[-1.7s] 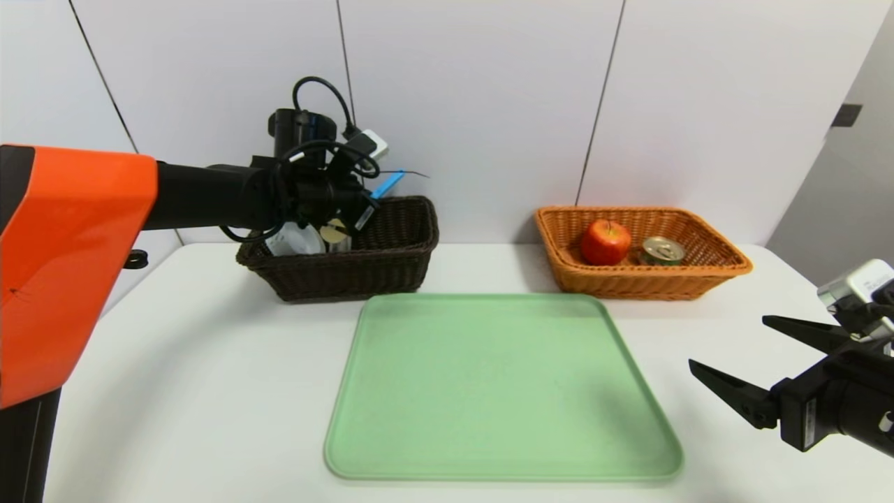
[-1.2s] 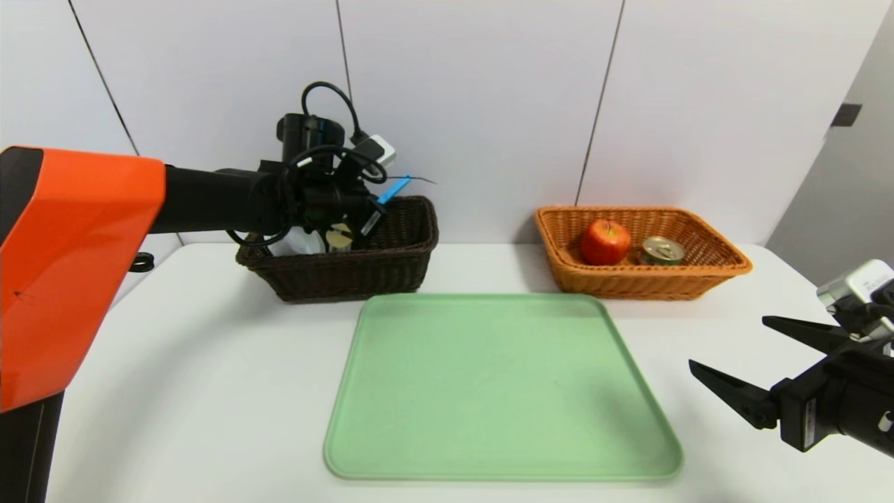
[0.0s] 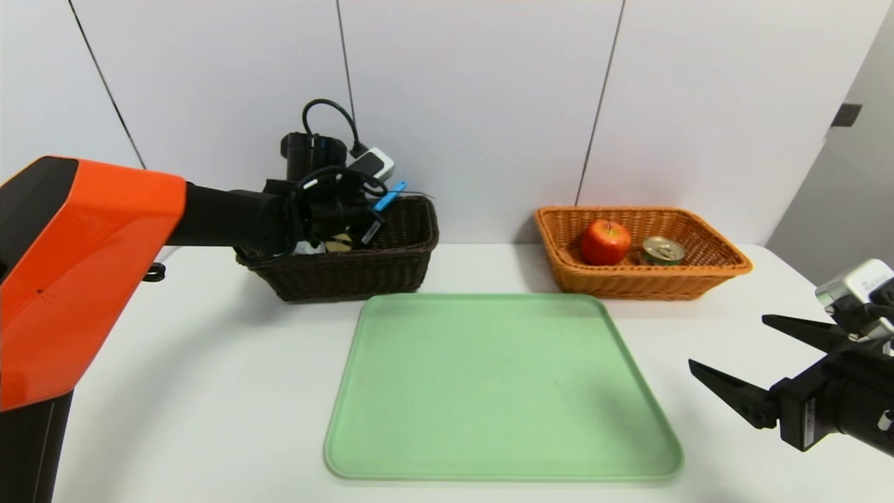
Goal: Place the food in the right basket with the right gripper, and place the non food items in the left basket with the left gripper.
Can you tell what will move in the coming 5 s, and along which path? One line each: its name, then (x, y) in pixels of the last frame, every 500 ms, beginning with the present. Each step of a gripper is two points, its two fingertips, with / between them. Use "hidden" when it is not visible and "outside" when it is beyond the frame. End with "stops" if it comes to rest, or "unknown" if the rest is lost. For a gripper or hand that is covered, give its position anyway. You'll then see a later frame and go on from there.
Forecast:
brush with blue handle: (365, 221) (369, 238) (373, 255) stops
robot's left gripper: (377, 209)/(379, 211) (368, 191)/(392, 211) (344, 163)/(382, 189) (287, 154)/(344, 167) (231, 194)/(303, 194) (189, 193)/(270, 176) (93, 198)/(187, 169) outside/(32, 213) outside/(4, 347) outside/(32, 441) outside/(40, 479)
robot's right gripper: (695, 367)/(764, 324) (695, 367)/(763, 324) (695, 364)/(764, 321) (695, 331)/(766, 292) (691, 286)/(764, 251) (693, 263)/(768, 233) (696, 263)/(771, 234) (697, 270)/(772, 239) (714, 285)/(792, 254) (785, 325)/(879, 292) (847, 384)/outside

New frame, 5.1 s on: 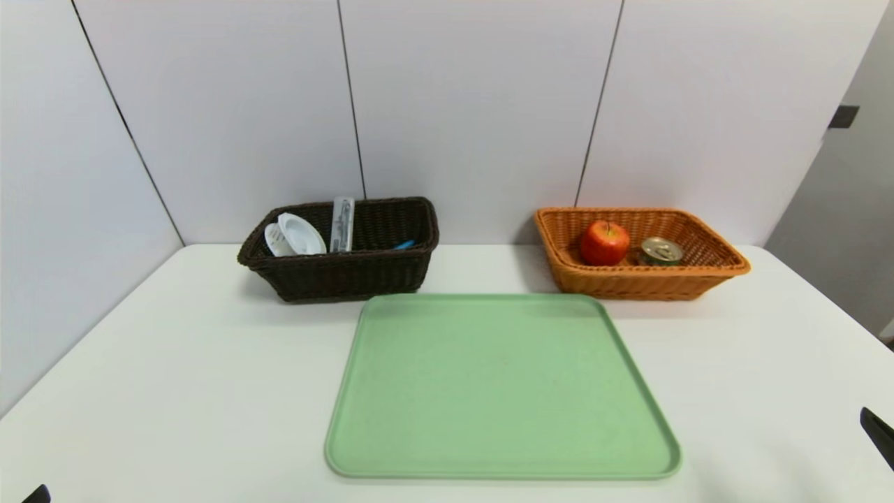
robot's left gripper: outside/(41, 489) outside/(34, 497) outside/(18, 491) outside/(12, 486) outside/(2, 493) outside outside outside outside outside outside
robot's right gripper: (859, 409)/outside outside outside outside outside outside outside outside outside outside outside

